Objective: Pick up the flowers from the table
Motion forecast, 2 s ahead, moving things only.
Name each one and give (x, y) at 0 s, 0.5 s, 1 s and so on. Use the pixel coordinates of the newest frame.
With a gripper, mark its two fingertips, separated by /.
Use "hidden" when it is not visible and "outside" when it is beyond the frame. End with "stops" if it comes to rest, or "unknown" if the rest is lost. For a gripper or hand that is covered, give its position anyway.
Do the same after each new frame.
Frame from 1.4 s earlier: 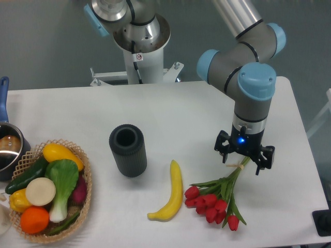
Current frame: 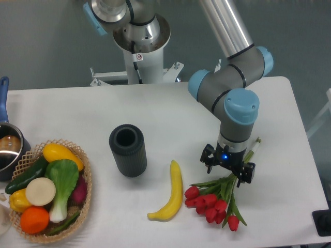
bunch of red tulips: (219, 197) (219, 196) (222, 196) (236, 194) (248, 190)
robot gripper: (209, 173)/(238, 187) (212, 178)/(234, 187) (219, 179)/(234, 185) (237, 172)/(246, 176) (248, 166)/(258, 169)

